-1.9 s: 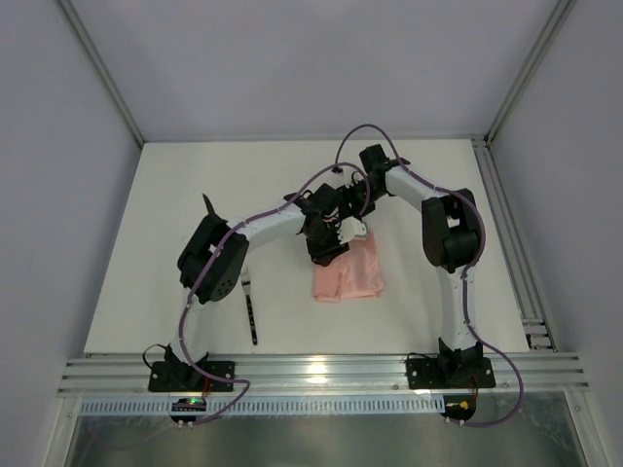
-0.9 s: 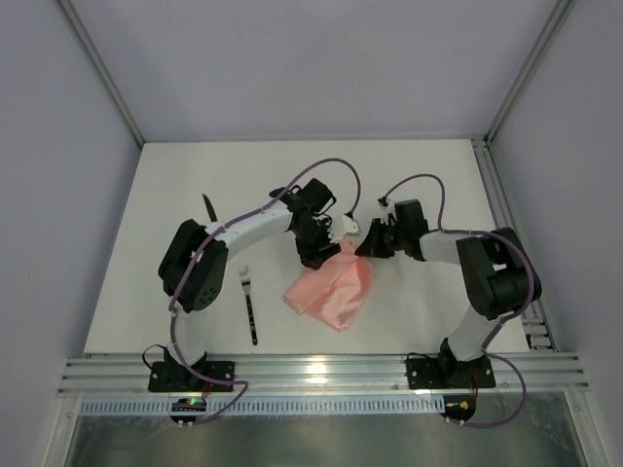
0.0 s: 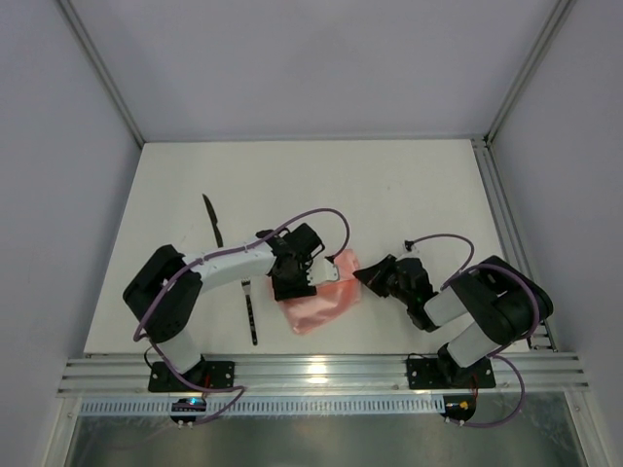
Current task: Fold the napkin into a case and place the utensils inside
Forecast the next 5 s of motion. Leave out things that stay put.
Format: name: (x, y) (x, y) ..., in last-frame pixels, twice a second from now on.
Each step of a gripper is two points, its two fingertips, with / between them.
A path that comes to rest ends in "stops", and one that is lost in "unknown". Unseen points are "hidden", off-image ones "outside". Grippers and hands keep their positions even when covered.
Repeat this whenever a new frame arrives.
pink napkin: (317, 293) (316, 288) (325, 285) (327, 285) (324, 280) (323, 282) (329, 282) stops
robot's left gripper: (284, 279)/(286, 298) (284, 282)/(285, 285) (289, 279)/(289, 279) (298, 280)/(298, 280) (306, 280)/(306, 280) (301, 289)/(301, 290) (301, 287)/(303, 294) (300, 286)/(303, 294) (300, 278)/(303, 291) (292, 297)/(286, 317) (299, 296)/(285, 318)
robot's right gripper: (355, 273)/(355, 273) (345, 260)/(358, 264) (365, 266)/(382, 266) (342, 297)/(342, 296) (329, 296)/(329, 296) (330, 295)/(331, 295) (354, 271)/(356, 271) (348, 262)/(348, 262) (346, 270)/(346, 270) stops

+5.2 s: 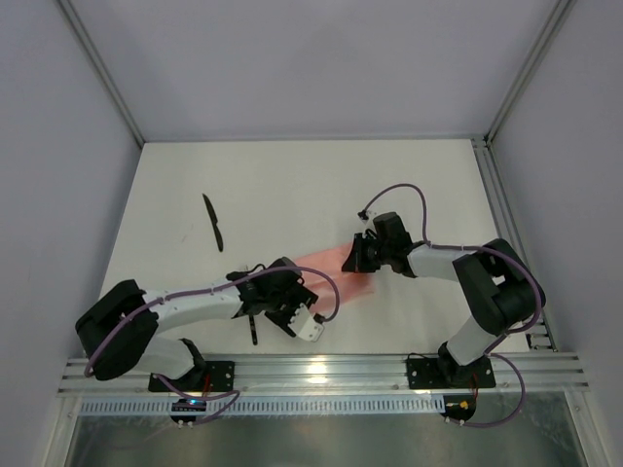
pink napkin: (330, 281) (330, 279) (332, 274) (332, 273) (330, 274) (322, 273) (316, 273) (312, 273) stops
robot's left gripper: (303, 294)/(291, 314) (301, 306)/(301, 306) (295, 288)/(295, 288) (297, 278)/(297, 278) (291, 285)/(291, 285) (286, 265)/(286, 266) (285, 250)/(286, 252) (282, 255)/(283, 256) stops
robot's right gripper: (342, 268)/(342, 268) (342, 269)/(342, 269) (342, 269)/(342, 269) (340, 273)/(340, 273) (311, 256)/(311, 256) (306, 268)/(306, 268) (306, 268)/(306, 268) (310, 270)/(313, 268) (309, 271)/(323, 262) (303, 280)/(323, 268) (323, 282)/(333, 276)

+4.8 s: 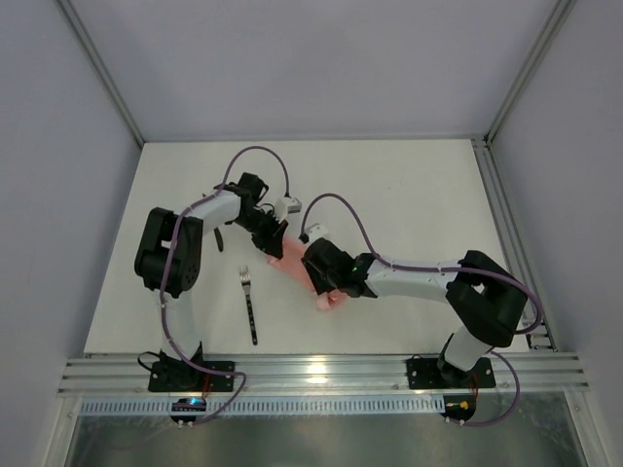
pink napkin: (310, 271) (308, 270) (308, 270) (308, 270) (309, 267) (310, 264) (311, 263) (311, 262) (311, 262) (311, 261) (310, 257)
robot's right gripper: (316, 281)/(327, 275) (335, 290)/(344, 284) (331, 292)/(349, 281) (319, 313)/(338, 298) (336, 296)/(336, 296) (339, 292)/(343, 290) (357, 276)/(367, 273) (346, 280)/(355, 276) (305, 285)/(318, 278) (312, 284)/(324, 277) (335, 277)/(335, 277)

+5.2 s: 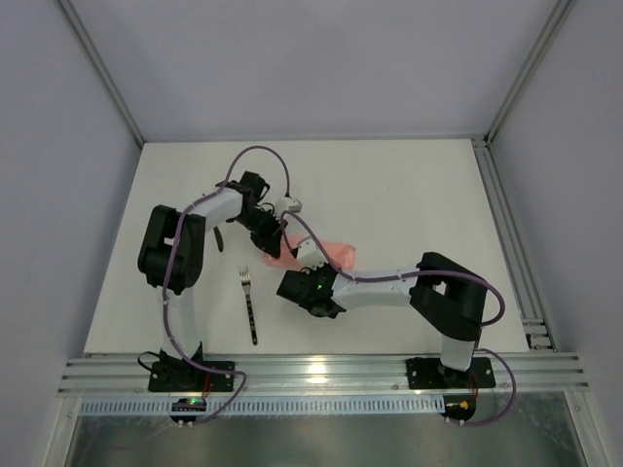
robot's left gripper: (279, 256)/(279, 256) (280, 257)/(280, 257) (279, 256)/(279, 256) (279, 256)/(279, 256) (279, 256)/(279, 256) (278, 257)/(278, 257) (277, 255)/(277, 255) (278, 253)/(278, 253) (274, 240)/(274, 240) stops
robot's right gripper: (339, 275)/(339, 275) (343, 265)/(344, 265) (361, 256)/(367, 254) (343, 275)/(366, 262) (345, 265)/(347, 264) (343, 264)/(362, 254) (315, 236)/(315, 236) (309, 248)/(309, 248) (308, 252)/(308, 252) (308, 256)/(314, 253) (317, 241)/(332, 233)

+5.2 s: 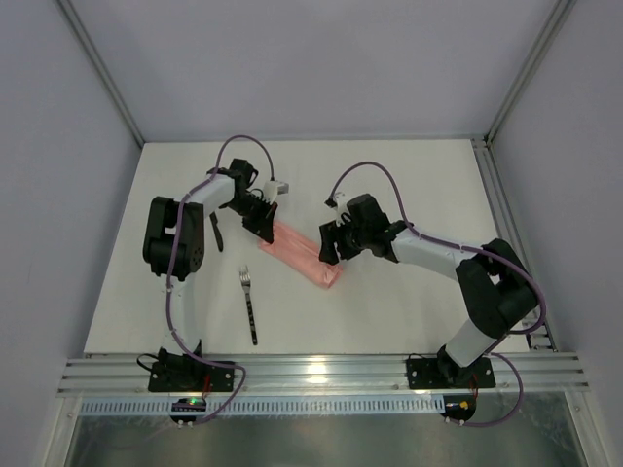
pink napkin: (301, 253) (300, 254) (297, 253) (293, 251) (291, 249) (291, 249) (292, 249) (295, 250) (289, 252) (284, 253) (284, 254)
robot's left gripper: (273, 242)/(273, 242) (272, 242)/(273, 242) (267, 232)/(274, 236) (269, 210)/(275, 218) (256, 218)/(264, 238) (262, 227)/(264, 231) (265, 228)/(265, 228) (266, 228)/(266, 228) (267, 226)/(267, 226) stops
robot's right gripper: (320, 258)/(336, 250) (326, 268)/(327, 268) (325, 268)/(325, 268) (320, 264)/(320, 264) (319, 263)/(319, 263) (319, 264)/(319, 264) (315, 259)/(323, 253) (295, 231)/(303, 227) (292, 234)/(292, 234) (288, 238)/(289, 238) (295, 248)/(304, 245)

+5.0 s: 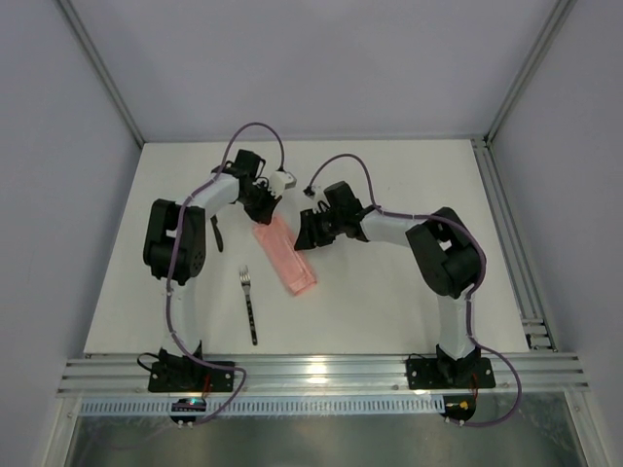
robot's left gripper: (270, 223)/(270, 223) (270, 222)/(270, 222) (270, 221)/(271, 221) (270, 215)/(277, 223) (272, 218)/(278, 225) (271, 236)/(283, 252) (283, 260)/(290, 271) (292, 264)/(292, 264) (291, 258)/(291, 258) (268, 251)/(269, 252) (266, 261)/(268, 263)
robot's right gripper: (296, 249)/(304, 246) (294, 253)/(304, 250) (295, 257)/(298, 256) (295, 260)/(295, 260) (295, 260)/(295, 260) (295, 258)/(295, 258) (296, 258)/(296, 258) (297, 258)/(297, 258) (296, 256)/(304, 256) (307, 251)/(318, 249) (288, 267)/(298, 262)

